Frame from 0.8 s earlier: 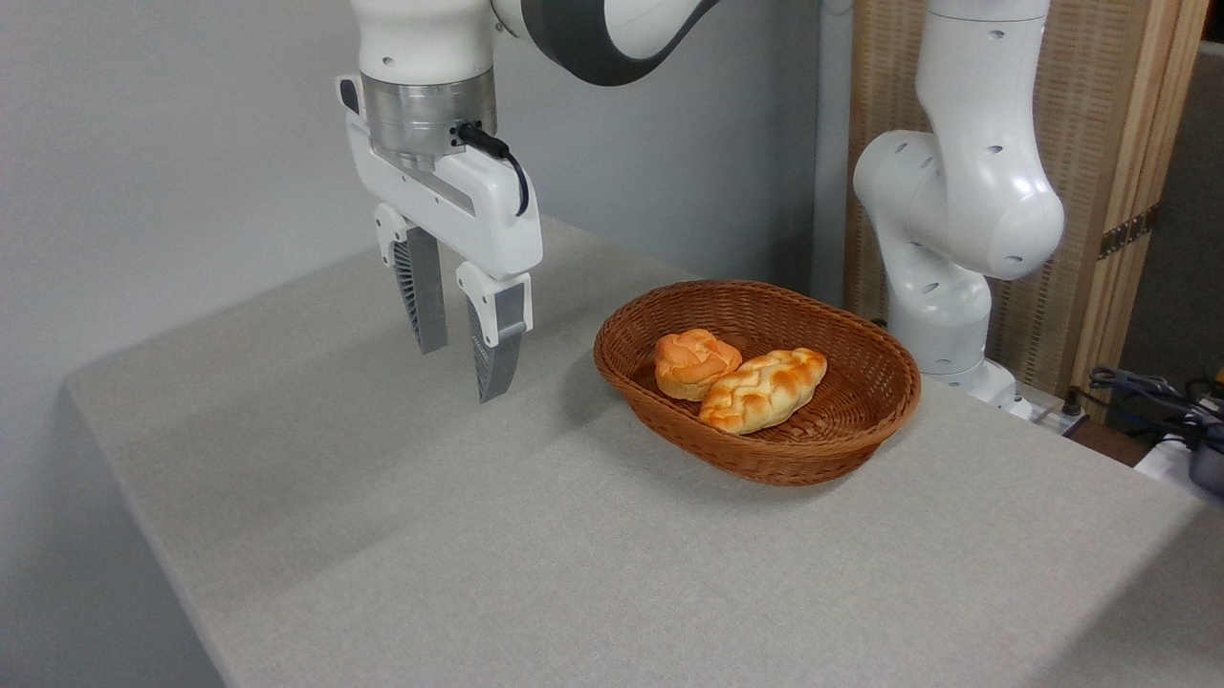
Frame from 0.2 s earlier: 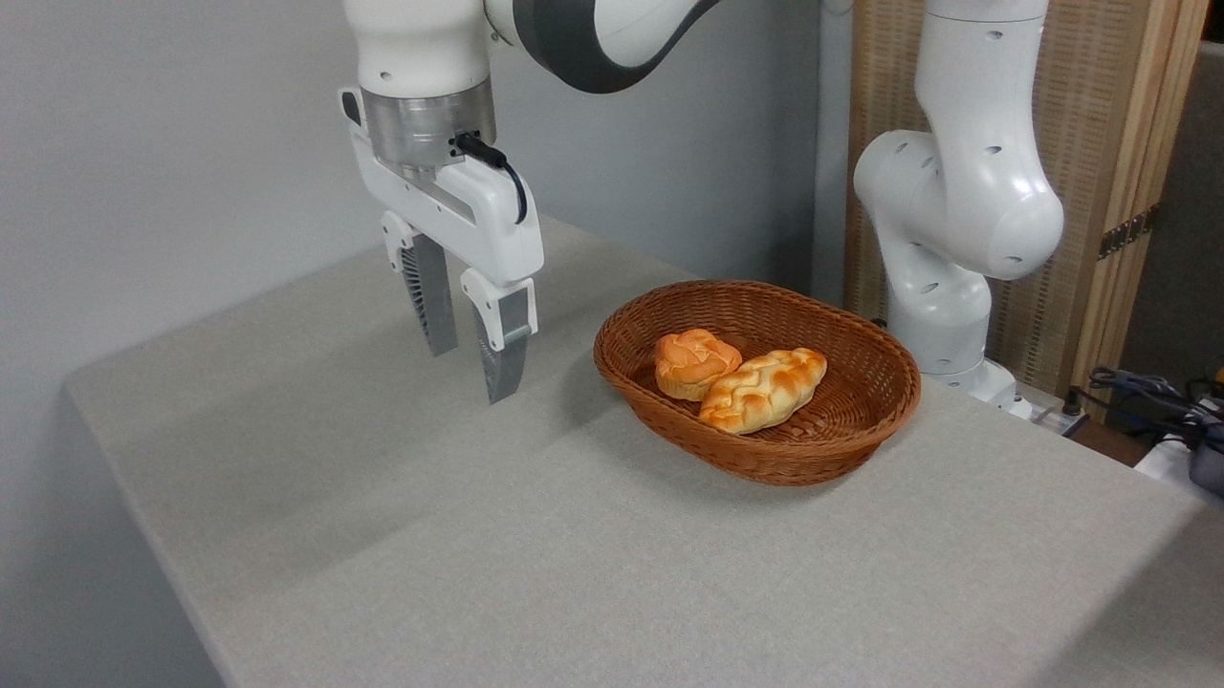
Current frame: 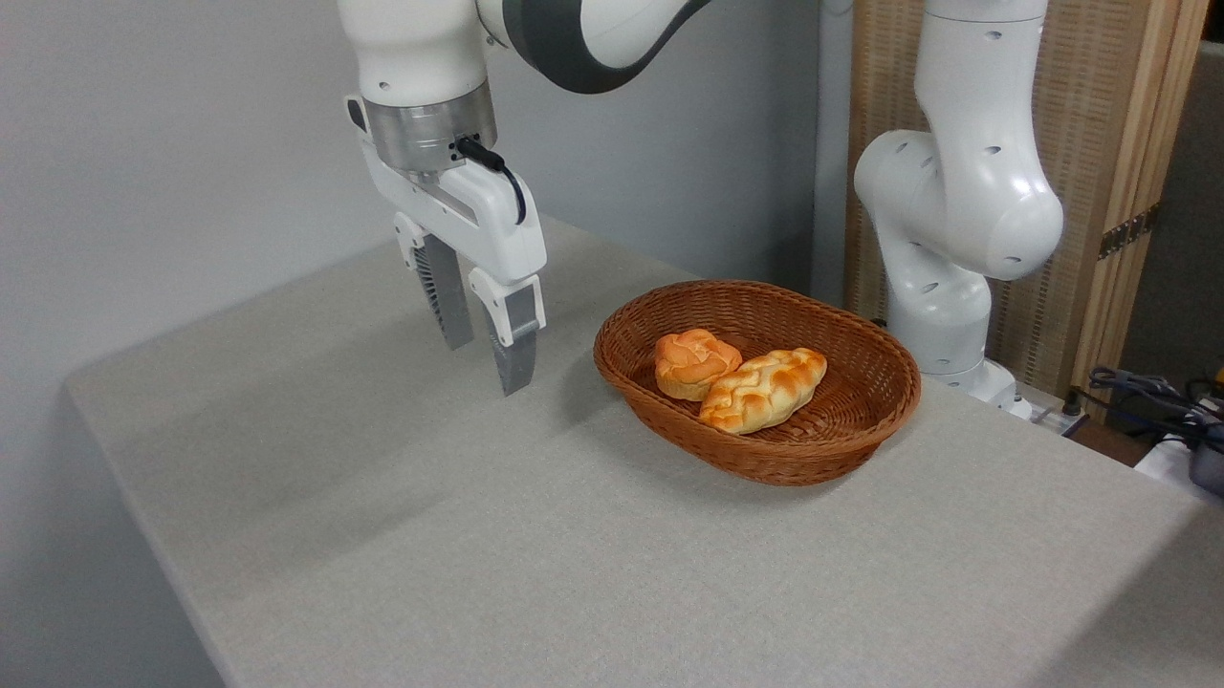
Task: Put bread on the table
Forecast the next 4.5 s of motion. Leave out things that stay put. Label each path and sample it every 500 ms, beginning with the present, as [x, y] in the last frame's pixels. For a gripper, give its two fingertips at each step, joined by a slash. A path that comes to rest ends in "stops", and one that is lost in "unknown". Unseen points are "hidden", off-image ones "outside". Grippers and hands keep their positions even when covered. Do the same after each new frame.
round orange bread roll: [696, 363] [696, 363] [696, 363] [696, 363] [695, 363] [695, 363] [681, 350] [624, 357] [541, 424] [457, 491]
robot gripper: [514, 390]/[459, 344] [578, 367]/[528, 321] [668, 359]/[628, 313] [694, 368]/[673, 319] [682, 391]/[674, 339] [678, 390]/[673, 346] [661, 372]/[657, 333] [608, 368]/[606, 325] [535, 412]/[537, 359] [463, 457]/[469, 394]

